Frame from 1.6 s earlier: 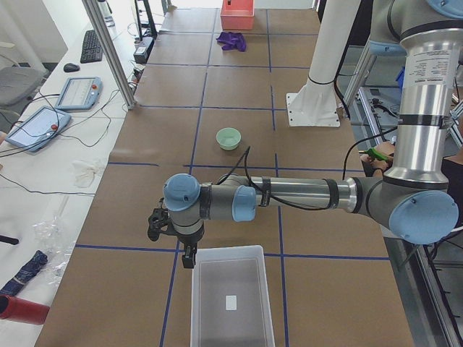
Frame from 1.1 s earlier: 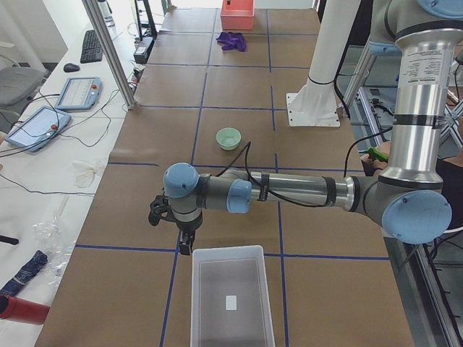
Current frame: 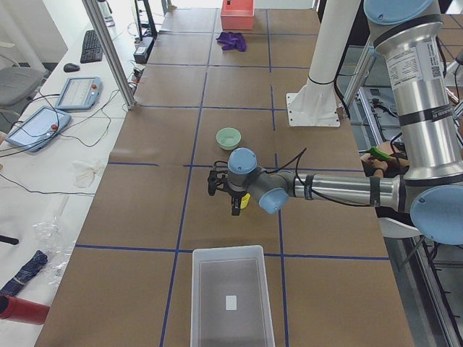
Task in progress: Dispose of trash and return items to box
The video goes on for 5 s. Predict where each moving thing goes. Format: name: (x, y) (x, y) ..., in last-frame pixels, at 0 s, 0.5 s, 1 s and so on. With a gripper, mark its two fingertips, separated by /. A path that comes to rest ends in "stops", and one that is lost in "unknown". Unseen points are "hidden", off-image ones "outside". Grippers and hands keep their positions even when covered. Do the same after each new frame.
yellow cup: (242, 200) (242, 200) (242, 200) (242, 200) (236, 186) (220, 179) (200, 178) (189, 182) (178, 186) (176, 201) (173, 217)
robot's left gripper: (232, 213)/(234, 192) (241, 215)/(242, 195) (242, 213)/(242, 201) (241, 203)/(241, 202) (238, 191)/(238, 190) (221, 183)/(221, 183) (197, 186)/(197, 186) (186, 192)/(186, 191) (175, 194)/(175, 193) (172, 207)/(173, 206) (169, 231)/(169, 230)
robot's right gripper: (229, 7)/(231, 2) (229, 7)/(230, 2) (229, 7)/(231, 2) (229, 6)/(230, 2) (229, 10)/(230, 6) (227, 24)/(228, 19) (227, 35)/(229, 29) (230, 46)/(231, 40) (231, 47)/(233, 42) (232, 47)/(233, 44) (234, 42)/(234, 41)

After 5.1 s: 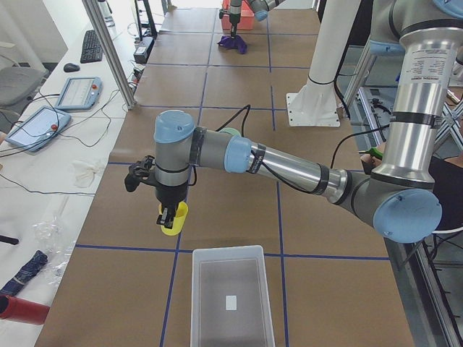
yellow cup: (173, 218) (191, 242) (209, 265) hidden hidden hidden hidden (231, 266) stops
purple cloth: (233, 43) (231, 28) (229, 13) hidden hidden hidden hidden (238, 3) (240, 9) stops
robot's left gripper: (169, 234)/(169, 233) (181, 265)/(182, 264) (210, 284)/(211, 283) (228, 285)/(228, 284) (233, 284)/(233, 283) (231, 277)/(232, 276) (220, 273)/(226, 259) (202, 256)/(212, 233) (186, 236)/(198, 214) (168, 203)/(180, 183) (182, 174)/(189, 154)
robot's right gripper: (234, 41)/(234, 40) (233, 25)/(234, 24) (228, 1)/(228, 0) outside outside outside outside outside outside outside outside

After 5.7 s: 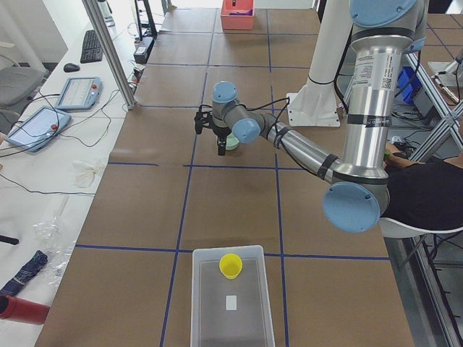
light green bowl: (229, 138) (229, 138) (229, 138) (227, 137) (222, 133) (217, 129) (210, 133) (200, 165) (199, 220) (201, 269) (212, 296)
robot's left gripper: (221, 155)/(221, 138) (235, 149)/(234, 133) (235, 151)/(234, 137) (234, 154)/(234, 143) (234, 149)/(234, 148) (228, 141)/(227, 141) (206, 143)/(206, 143) (197, 174)/(197, 174) (184, 224)/(185, 223) (193, 290)/(194, 289) (217, 325)/(217, 324)

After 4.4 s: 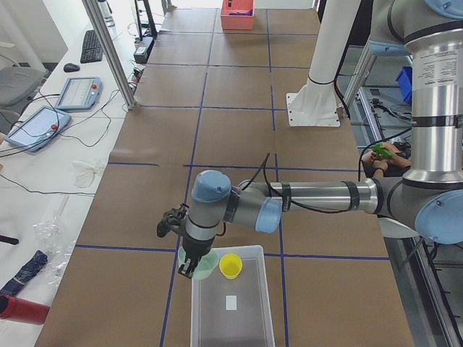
light green bowl: (198, 262) (209, 289) (220, 317) (225, 330) stops
robot's left gripper: (188, 272)/(189, 271) (212, 321)/(213, 320) (220, 332)/(223, 326) (204, 332)/(216, 305) (184, 291)/(193, 263) (188, 253)/(194, 226) (190, 242)/(197, 217) (190, 242)/(197, 216) (191, 244)/(198, 218) stops

